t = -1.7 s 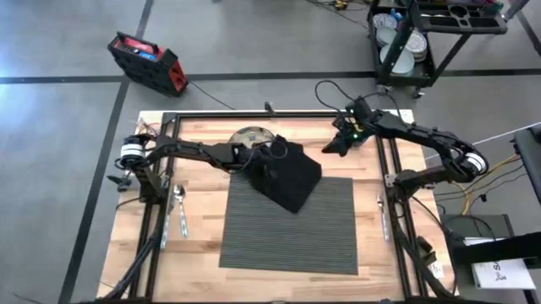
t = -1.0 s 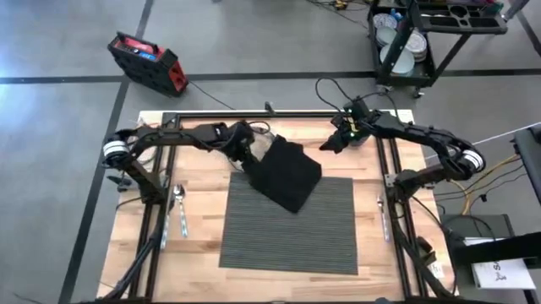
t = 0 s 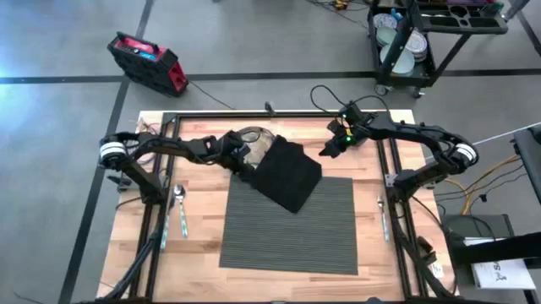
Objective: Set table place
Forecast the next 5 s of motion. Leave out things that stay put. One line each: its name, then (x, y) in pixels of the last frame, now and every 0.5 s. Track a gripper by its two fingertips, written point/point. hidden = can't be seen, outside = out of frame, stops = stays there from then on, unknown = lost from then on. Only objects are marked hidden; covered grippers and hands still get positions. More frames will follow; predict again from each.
black cloth napkin: (285, 174) (286, 174) (285, 175) (278, 176) (269, 172) (265, 169) stops
left gripper: (249, 178)/(254, 174) (253, 179)/(256, 176) (252, 179)/(254, 176) (243, 176)/(246, 173) (238, 165)/(240, 162) (237, 159)/(239, 156) (238, 160)/(241, 157) (237, 157)/(240, 154) (235, 152)/(238, 150) (241, 163)/(244, 160) (253, 183)/(256, 181)
right gripper: (319, 155)/(333, 157) (319, 155)/(333, 157) (319, 155)/(333, 157) (319, 155)/(333, 157) (317, 155)/(332, 158) (314, 160)/(328, 162) (309, 170)/(324, 169) (300, 172)/(309, 169) (296, 172)/(301, 171) (294, 164)/(299, 165) (291, 151)/(296, 153)

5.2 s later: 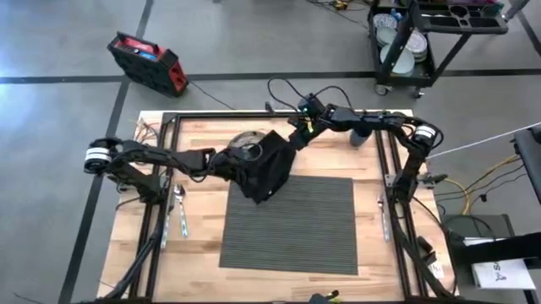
left gripper: (258, 192)/(261, 189) (260, 195)/(263, 193) (272, 205)/(283, 198) (276, 205)/(282, 200) (271, 204)/(280, 197) (265, 196)/(276, 187) (256, 180)/(267, 171) (246, 164)/(257, 155) (241, 158)/(252, 150) (242, 167)/(253, 160) (244, 171)/(256, 163)
right gripper: (290, 146)/(295, 149) (289, 145)/(294, 148) (284, 139)/(289, 141) (282, 139)/(288, 140) (286, 140)/(292, 141) (293, 142)/(300, 143) (292, 141)/(299, 143) (291, 141)/(298, 143) (291, 144)/(298, 145) (293, 149)/(300, 149) (289, 149)/(295, 153)

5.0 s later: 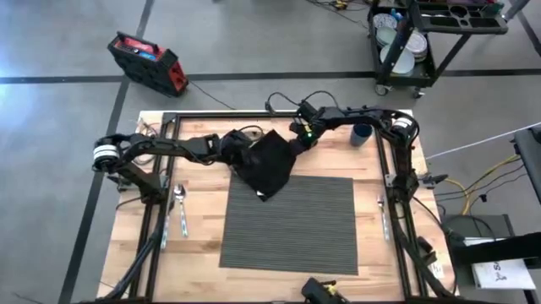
black cloth napkin: (265, 165) (265, 170) (266, 174) (269, 175) (271, 177) (271, 177) (271, 177) (271, 177) (272, 176) (274, 171) (277, 171)
left gripper: (244, 171)/(256, 163) (244, 172)/(256, 164) (243, 173)/(255, 166) (243, 175)/(255, 169) (243, 177)/(254, 171) (243, 177)/(254, 171) (243, 177)/(254, 171) (243, 178)/(254, 172) (241, 181)/(252, 174) (236, 187)/(245, 177) (231, 190)/(242, 179)
right gripper: (288, 149)/(294, 154) (288, 156)/(294, 162) (289, 160)/(295, 166) (293, 156)/(300, 161) (297, 152)/(305, 155) (295, 148)/(302, 147) (292, 150)/(297, 148) (292, 153)/(296, 152) (294, 152)/(297, 152) stops

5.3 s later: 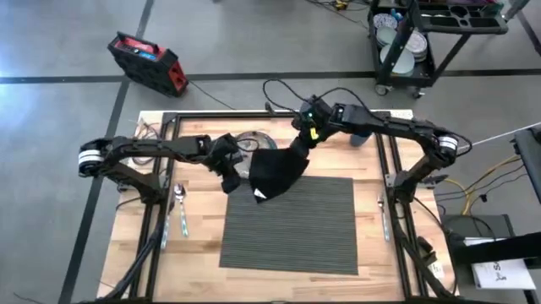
black cloth napkin: (277, 172) (294, 182) (290, 206) (287, 210) (262, 251) (274, 238) (281, 227) (292, 215) stops
left gripper: (227, 192)/(238, 182) (221, 189)/(232, 179) (226, 225)/(236, 212) (227, 236)/(236, 225) (227, 237)/(236, 225) (229, 234)/(240, 223) (238, 218)/(250, 209) (248, 209)/(261, 200) (255, 205)/(275, 193) (265, 196)/(291, 189) (271, 189)/(304, 188)
right gripper: (296, 149)/(299, 152) (303, 171)/(308, 173) (308, 186)/(313, 188) (294, 197)/(299, 201) (289, 213)/(293, 216) (295, 210)/(299, 214) (307, 206)/(310, 209) (318, 196)/(320, 200) (320, 197)/(322, 201) (319, 197)/(323, 206) (318, 196)/(325, 212)

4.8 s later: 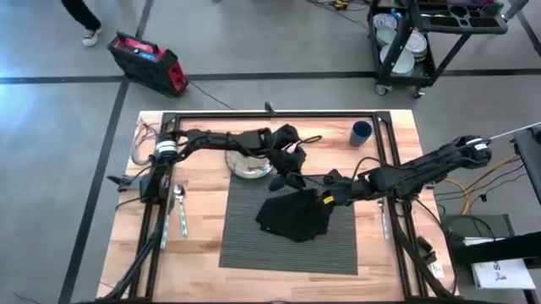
left gripper: (271, 189)/(303, 187) (270, 189)/(305, 190) (271, 191)/(307, 189) (282, 189)/(307, 189) (294, 187)/(303, 188) (296, 186)/(301, 186) (296, 186)/(301, 186) (296, 186)/(301, 186) (295, 186)/(301, 185) (294, 184)/(302, 184) (288, 184)/(303, 184)
right gripper: (317, 196)/(323, 210) (319, 196)/(328, 214) (317, 195)/(330, 214) (315, 193)/(330, 215) (313, 190)/(331, 213) (314, 190)/(334, 211) (316, 194)/(336, 212) (314, 195)/(334, 213) (315, 194)/(331, 212) (314, 191)/(324, 209) (315, 192)/(325, 210)

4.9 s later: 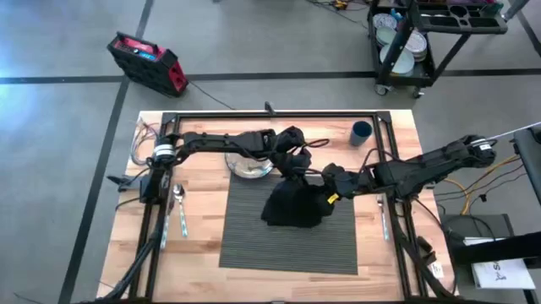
black cloth napkin: (296, 204) (298, 205) (308, 203) (324, 198) (306, 210) (304, 243) (321, 233) (327, 216) (341, 179) (322, 192) (339, 203)
left gripper: (292, 183)/(303, 184) (271, 188)/(302, 182) (267, 182)/(298, 180) (256, 185)/(278, 184) (237, 194)/(259, 187) (226, 199)/(249, 185) (234, 206)/(260, 193) (241, 211)/(267, 201) (231, 214)/(255, 206) stops
right gripper: (314, 192)/(324, 209) (321, 195)/(330, 213) (329, 187)/(338, 210) (340, 174)/(350, 203) (320, 195)/(337, 225) (320, 214)/(333, 239) (320, 210)/(328, 228) (328, 190)/(335, 213) (344, 156)/(348, 187) (341, 172)/(348, 199) (346, 182)/(353, 208)

